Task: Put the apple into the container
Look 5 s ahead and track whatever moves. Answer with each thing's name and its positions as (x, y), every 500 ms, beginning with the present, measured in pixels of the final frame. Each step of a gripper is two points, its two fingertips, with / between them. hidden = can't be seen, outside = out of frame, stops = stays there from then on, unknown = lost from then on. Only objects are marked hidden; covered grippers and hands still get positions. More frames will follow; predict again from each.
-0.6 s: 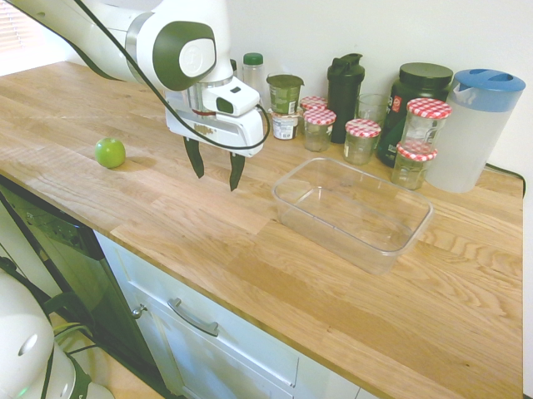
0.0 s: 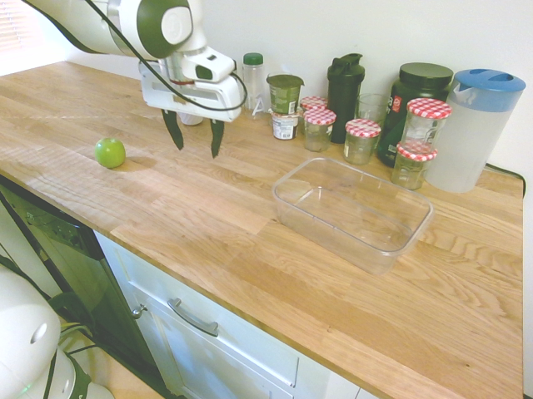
green apple: (110, 153) (110, 153) (110, 153) (110, 153) (116, 151) (139, 142) (224, 101) (301, 144) (330, 189) (340, 204) (343, 207)
gripper: (212, 152)/(180, 144) (150, 129)/(115, 128) (119, 139)/(82, 141) (129, 145)/(95, 150) (134, 150)/(101, 154) (144, 140)/(119, 142) (237, 87)/(212, 86) (316, 146)/(287, 138) (349, 194)/(320, 182) (359, 210)/(332, 198) (367, 209)/(333, 194)

